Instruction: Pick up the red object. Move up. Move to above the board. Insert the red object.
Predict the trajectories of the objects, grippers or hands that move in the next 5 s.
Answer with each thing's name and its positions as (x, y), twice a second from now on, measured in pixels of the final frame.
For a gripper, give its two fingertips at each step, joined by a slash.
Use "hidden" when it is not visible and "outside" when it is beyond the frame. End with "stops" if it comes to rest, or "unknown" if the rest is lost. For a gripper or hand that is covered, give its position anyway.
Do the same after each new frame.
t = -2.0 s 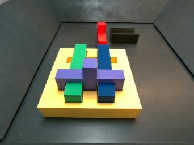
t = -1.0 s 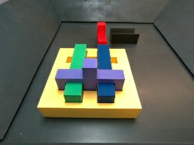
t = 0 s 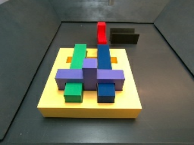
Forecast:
red three-pronged block: (102, 37) (102, 37) (102, 37) (102, 37) (102, 37) (102, 37) (102, 36) (102, 37) (103, 35) (104, 24) (106, 11)
robot gripper: (94, 0)/(111, 5) (97, 6)/(109, 13) (100, 12)/(108, 21) (103, 18)/(106, 28) (102, 24)/(103, 34) (101, 26)/(102, 36) (102, 27)/(102, 32) (102, 28)/(102, 32) (103, 26)/(102, 31) (103, 15)/(103, 19) outside

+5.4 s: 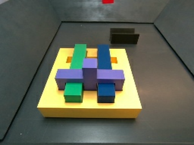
red three-pronged block: (108, 1) (113, 3) (120, 2) (124, 1) (125, 1) (93, 2) (92, 14) (92, 27) (93, 33) (95, 38) (93, 36)
robot gripper: outside outside outside outside outside outside (83, 1)/(101, 1) (83, 18)/(100, 19) (85, 25)/(101, 25) (87, 30)/(103, 31) (85, 28)/(101, 29)

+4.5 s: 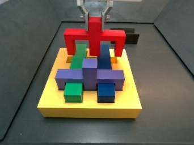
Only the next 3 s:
red three-pronged block: (95, 38) (93, 36) (92, 38) (91, 42) (91, 45) (91, 46) (91, 47)
robot gripper: (87, 30)/(103, 31) (85, 28)/(101, 29) (84, 31)/(100, 32) (83, 36)/(99, 37) (84, 39)/(98, 39) (84, 40)/(98, 41) (84, 41)/(99, 41)

